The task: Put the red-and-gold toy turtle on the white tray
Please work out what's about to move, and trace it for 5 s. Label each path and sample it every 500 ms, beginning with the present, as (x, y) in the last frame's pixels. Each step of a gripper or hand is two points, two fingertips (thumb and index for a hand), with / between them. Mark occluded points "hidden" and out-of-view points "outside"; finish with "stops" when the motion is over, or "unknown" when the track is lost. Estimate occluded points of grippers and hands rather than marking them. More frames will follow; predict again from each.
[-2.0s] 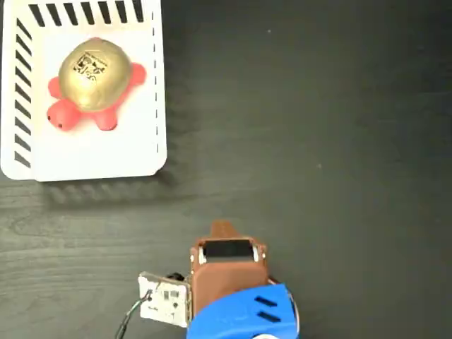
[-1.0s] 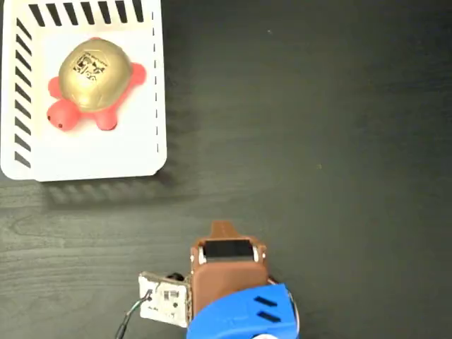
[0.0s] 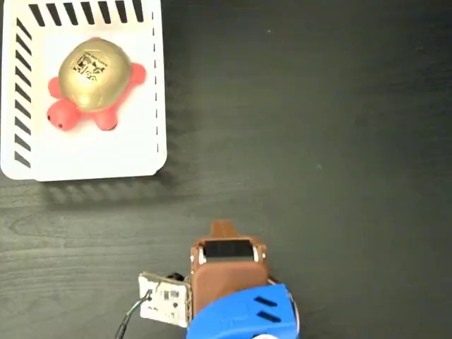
red-and-gold toy turtle: (94, 83) (94, 83) (94, 83) (235, 78) (320, 94) (348, 87) (367, 78) (377, 70) (313, 46) (151, 122) (151, 122)
white slotted plastic tray: (83, 86) (83, 86) (83, 86) (225, 76) (318, 88) (348, 82) (365, 74) (373, 72) stops
human hand: outside outside (71, 112)/(30, 69) (248, 130)/(185, 86) (328, 146)/(263, 104) (355, 139)/(288, 96) (372, 130)/(305, 85) (389, 111)/(314, 77) (333, 79)/(248, 26) (199, 160)/(137, 87) (427, 152)/(271, 52)

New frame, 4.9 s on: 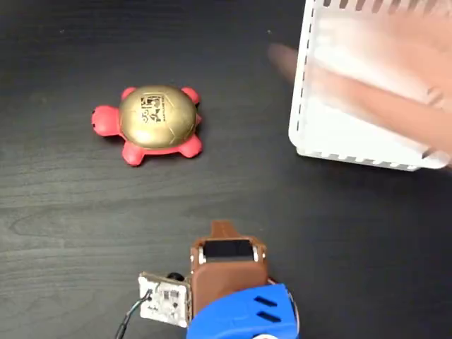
robot gripper: (222, 222)/(223, 229) (222, 222)/(223, 229) (222, 222)/(223, 229) (222, 222)/(223, 229) (222, 222)/(223, 229) (222, 222)/(223, 229) (222, 222)/(223, 229) (222, 222)/(223, 229) (222, 222)/(223, 229) (212, 200)/(215, 211) (193, 152)/(196, 174)

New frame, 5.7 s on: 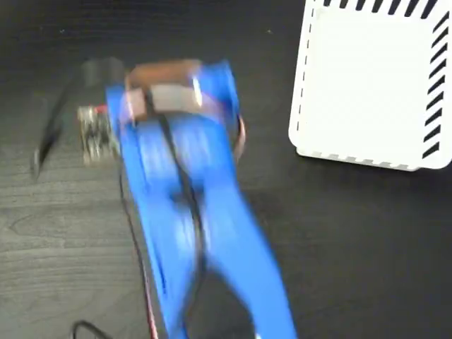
red-and-gold toy turtle: (151, 122) (151, 122) (151, 122) (152, 121) (152, 121) (158, 97) (194, 46) (281, 32) (341, 32) (370, 38) (376, 39)
robot gripper: (166, 88)/(172, 124) (157, 88)/(169, 150) (153, 88)/(166, 150) (153, 88)/(166, 147) (153, 88)/(166, 144) (156, 67)/(169, 127) (198, 6)/(203, 75) (293, 0)/(287, 63) (356, 1)/(342, 65) (386, 4)/(370, 72) (394, 6)/(375, 80)

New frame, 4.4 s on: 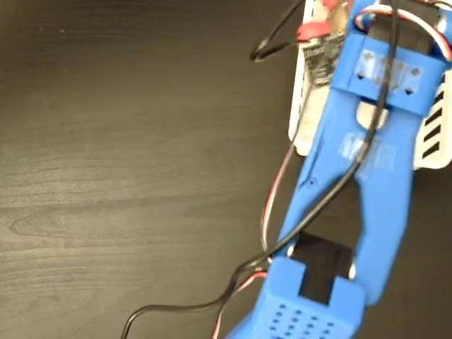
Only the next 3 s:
red-and-gold toy turtle: (367, 38) (377, 39) (369, 61) (360, 99) (359, 103) stops
robot gripper: (383, 4)/(367, 72) (394, 6)/(376, 77) (393, 6)/(371, 91) (376, 4)/(356, 94) (333, 0)/(323, 81) (214, 48)/(215, 92) (188, 142)/(191, 159)

